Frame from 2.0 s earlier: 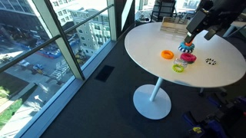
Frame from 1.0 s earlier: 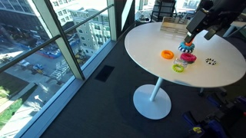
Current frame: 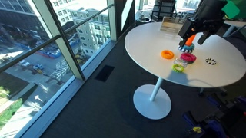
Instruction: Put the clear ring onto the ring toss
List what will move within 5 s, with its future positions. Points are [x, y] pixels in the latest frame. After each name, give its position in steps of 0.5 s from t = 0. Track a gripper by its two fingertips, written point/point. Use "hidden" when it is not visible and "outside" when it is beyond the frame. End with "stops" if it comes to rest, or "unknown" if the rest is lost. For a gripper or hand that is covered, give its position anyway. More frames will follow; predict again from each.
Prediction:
gripper: [199, 44]/[182, 46] [199, 48]/[181, 50] [203, 49]/[186, 50] [205, 50]/[188, 50] [205, 51]/[188, 50] [204, 54]/[188, 54] [200, 58]/[184, 57] [193, 59]/[178, 58] [188, 61]/[174, 60] [186, 63]/[172, 61] [186, 63]/[172, 61]

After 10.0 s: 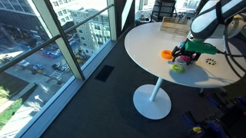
clear ring: [181, 61] [180, 59] [184, 51] [188, 40] [193, 32] [197, 25] [200, 22] [198, 22] [198, 22] [197, 25] [193, 32]
gripper: [186, 65]/[173, 62] [186, 61]/[173, 58] [190, 54]/[176, 51] [194, 43]/[180, 41] [199, 34]/[184, 32] [205, 28]/[190, 25] [207, 25]/[192, 22] [205, 25]/[191, 22] [206, 24]/[192, 21] [203, 27]/[190, 24] [202, 29]/[189, 25]

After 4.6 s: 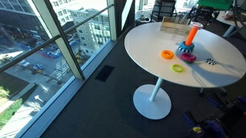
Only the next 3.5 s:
clear ring: [196, 25] [192, 34] [188, 42] stops
gripper: [203, 28]/[190, 25] [203, 29]/[189, 25] [202, 29]/[188, 25] [204, 28]/[188, 26] [210, 29]/[193, 29] [225, 26]/[205, 28] [239, 19]/[217, 21] [244, 13]/[223, 15]

